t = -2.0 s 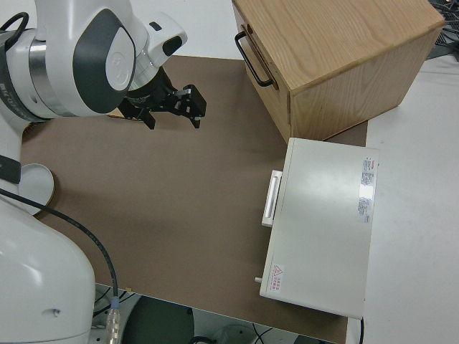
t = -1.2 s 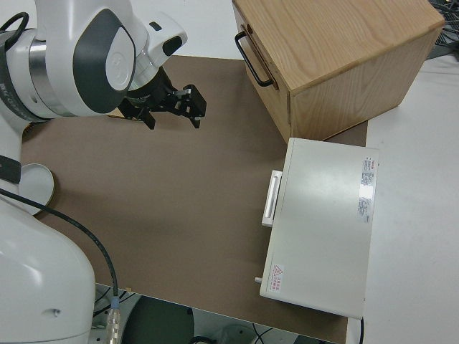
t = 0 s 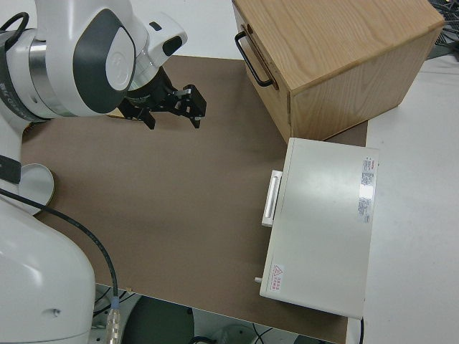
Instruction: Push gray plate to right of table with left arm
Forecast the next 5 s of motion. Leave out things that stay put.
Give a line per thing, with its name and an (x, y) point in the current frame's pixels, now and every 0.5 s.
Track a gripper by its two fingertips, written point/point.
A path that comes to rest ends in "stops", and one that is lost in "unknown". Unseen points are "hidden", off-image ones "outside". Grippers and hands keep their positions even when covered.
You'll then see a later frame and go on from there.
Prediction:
gray plate: (30, 190) (30, 190) (30, 190) (30, 190) (30, 190) (29, 191) (29, 191) (33, 191) (39, 191) (45, 191) (70, 194)
left gripper: outside outside outside outside outside outside (8, 193)/(6, 195) (12, 193)/(10, 195) (18, 193)/(16, 195) (24, 193)/(22, 196) (49, 198)/(47, 200)

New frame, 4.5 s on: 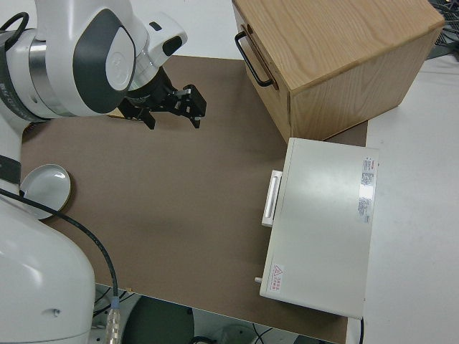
gray plate: (45, 191) (72, 195) (99, 198) (121, 202) (143, 206) (156, 208) stops
left gripper: (24, 193)/(22, 196) (51, 198)/(48, 201) (77, 203)/(75, 206) (99, 207)/(97, 210) (120, 210)/(118, 213) (132, 212)/(130, 216) (131, 210)/(125, 214) (120, 197)/(97, 206) outside outside outside

